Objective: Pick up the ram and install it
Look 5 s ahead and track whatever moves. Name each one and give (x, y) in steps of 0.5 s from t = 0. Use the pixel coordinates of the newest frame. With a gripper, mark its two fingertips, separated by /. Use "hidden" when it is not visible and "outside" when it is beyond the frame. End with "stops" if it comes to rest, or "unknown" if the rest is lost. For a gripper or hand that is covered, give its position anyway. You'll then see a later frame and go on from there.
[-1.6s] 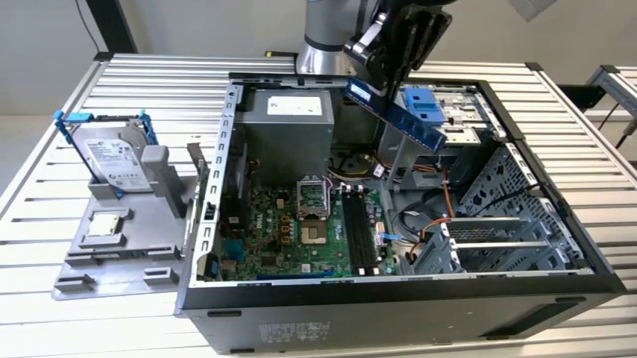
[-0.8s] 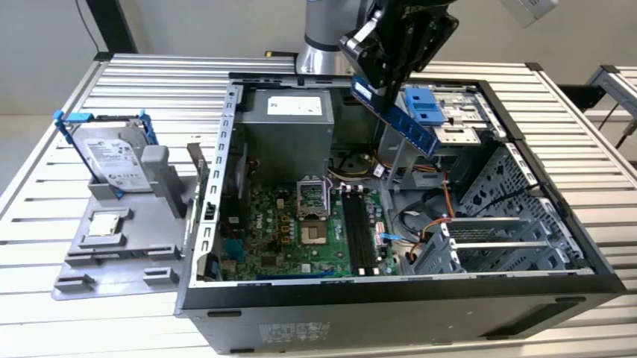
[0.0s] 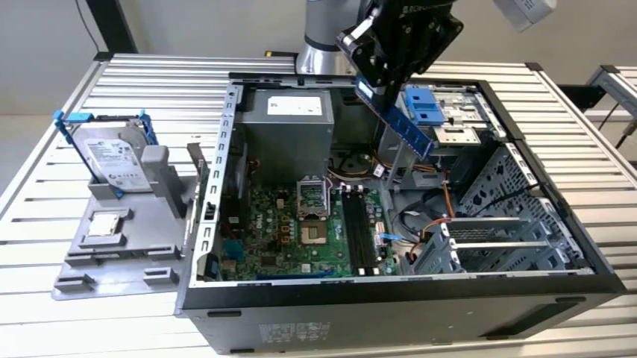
blue RAM stick: (393, 117) (393, 118) (393, 119) (392, 120) (391, 120) (396, 122) (399, 126) (402, 132) (403, 139) (405, 143) (407, 147)
gripper: (379, 107)/(379, 107) (380, 107)/(380, 107) (380, 108)/(380, 108) (381, 108)/(381, 108) (381, 108)/(381, 108) (383, 109)/(383, 109) (390, 113)/(390, 113) (393, 120)/(393, 120) (393, 125)/(393, 125) (395, 130)/(395, 130) (398, 133)/(398, 133)

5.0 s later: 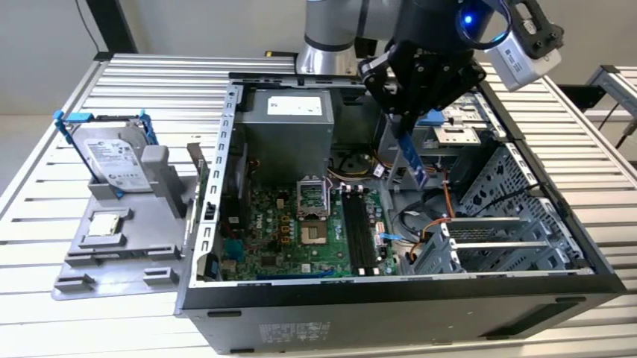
blue RAM stick: (407, 147) (409, 149) (411, 151) (411, 154) (410, 158) (408, 163) (406, 167) (404, 171) (403, 173) (402, 175) (401, 178)
gripper: (398, 133)/(398, 133) (401, 137)/(401, 137) (403, 138)/(403, 138) (403, 139)/(403, 139) (401, 144)/(401, 144) (399, 149)/(399, 149) (398, 154)/(398, 154) (396, 158)/(396, 158) (395, 160)/(395, 160) stops

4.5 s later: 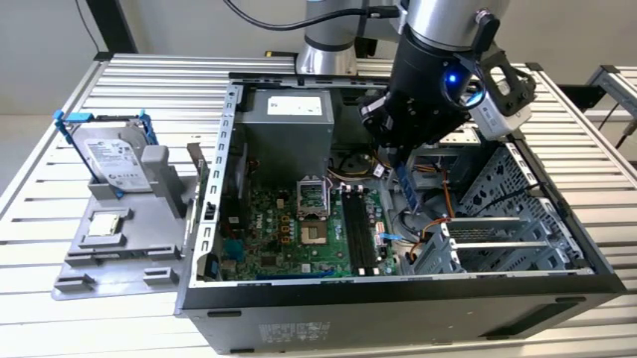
blue RAM stick: (402, 175) (401, 178) (399, 182) (398, 185) (392, 190) (385, 196) (384, 199) (382, 203) (381, 206) (379, 210) (378, 214)
gripper: (395, 162)/(395, 162) (394, 164)/(394, 164) (393, 167)/(393, 167) (392, 171)/(392, 171) (388, 175)/(388, 175) (379, 176)/(379, 176) (378, 180)/(378, 180) (376, 184)/(376, 184) (375, 188)/(375, 188) (373, 192)/(373, 192) (372, 197)/(372, 197)

